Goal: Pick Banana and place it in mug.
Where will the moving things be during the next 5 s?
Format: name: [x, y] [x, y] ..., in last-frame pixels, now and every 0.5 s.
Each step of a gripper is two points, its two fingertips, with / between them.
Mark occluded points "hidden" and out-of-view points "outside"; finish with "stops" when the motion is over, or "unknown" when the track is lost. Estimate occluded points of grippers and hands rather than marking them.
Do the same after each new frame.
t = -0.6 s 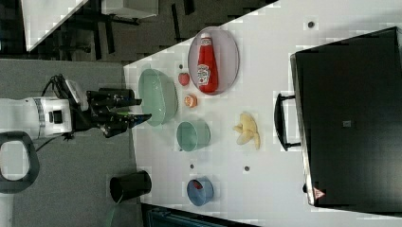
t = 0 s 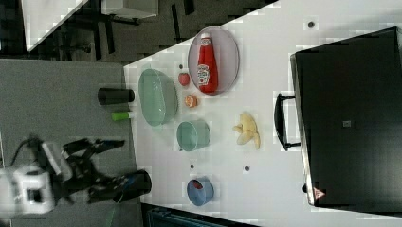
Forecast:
peeled toy banana: [247, 130] [247, 130] [247, 130] [247, 128] [240, 125] [204, 125] [168, 124] [153, 132] [153, 147] [166, 146] [180, 143]
black robot gripper: [124, 143]/[133, 180] [170, 139]/[177, 163] [215, 136]/[220, 145] [242, 133]/[246, 135] [240, 131]/[244, 133] [205, 132]/[210, 135] [171, 134]/[175, 136] [155, 142]/[160, 144] [152, 155]/[157, 157] [152, 150]/[159, 157] [152, 142]/[163, 155]

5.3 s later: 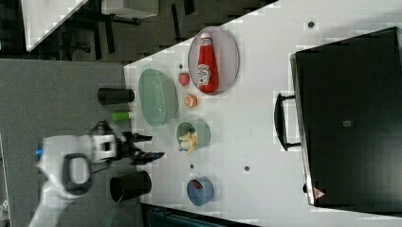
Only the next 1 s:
black robot gripper: [152, 138]/[165, 154] [149, 135]/[161, 158] [146, 132]/[158, 161]

